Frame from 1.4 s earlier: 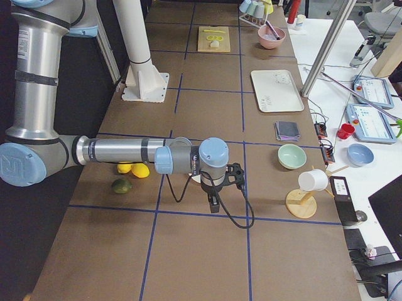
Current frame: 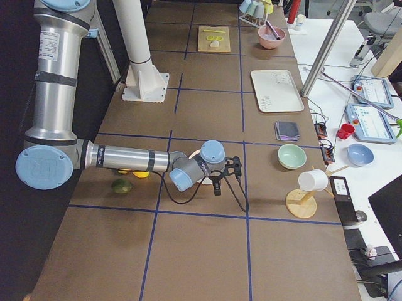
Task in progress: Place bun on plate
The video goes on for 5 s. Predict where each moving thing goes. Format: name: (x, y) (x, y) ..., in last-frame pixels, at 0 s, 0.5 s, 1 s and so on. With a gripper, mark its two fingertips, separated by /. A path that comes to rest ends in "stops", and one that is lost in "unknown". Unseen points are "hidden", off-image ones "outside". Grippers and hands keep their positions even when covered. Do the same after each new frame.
round cream plate: (207, 167) (207, 167) (207, 167) (207, 162) (207, 153) (211, 132) (219, 101) (218, 93) (215, 90) (212, 87) (212, 87)
left gripper: (218, 195)/(217, 191) (213, 194)/(212, 190) (208, 193)/(207, 188) (206, 187)/(206, 183) (209, 177)/(209, 173) (214, 154)/(214, 150) (220, 118)/(220, 115) (219, 109)/(219, 106) (217, 106)/(217, 103) (216, 103)/(216, 100) (224, 139)/(224, 135)

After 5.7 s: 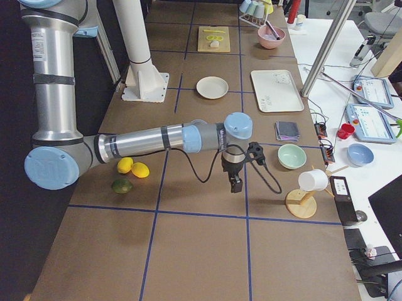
small white bun: (215, 44) (215, 44) (215, 44) (215, 44) (215, 44) (216, 44) (217, 45) (216, 59) (215, 73) (211, 82) (208, 87)
left gripper: (237, 193)/(236, 188) (217, 211)/(217, 207) (214, 213)/(214, 209) stops
right gripper: outside (227, 18)/(227, 15) (223, 26)/(223, 23) (219, 35)/(219, 32) (214, 45)/(214, 41) (214, 46)/(214, 42) (215, 47)/(215, 44) (214, 61)/(214, 57) (213, 75)/(213, 71) (209, 85)/(209, 81) (209, 83)/(209, 78)

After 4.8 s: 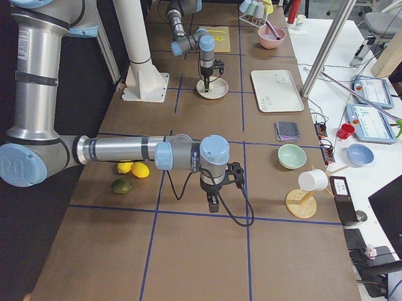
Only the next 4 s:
right gripper: (207, 91)/(207, 86) (211, 74)/(211, 70) (216, 58)/(216, 54) outside outside outside outside outside outside

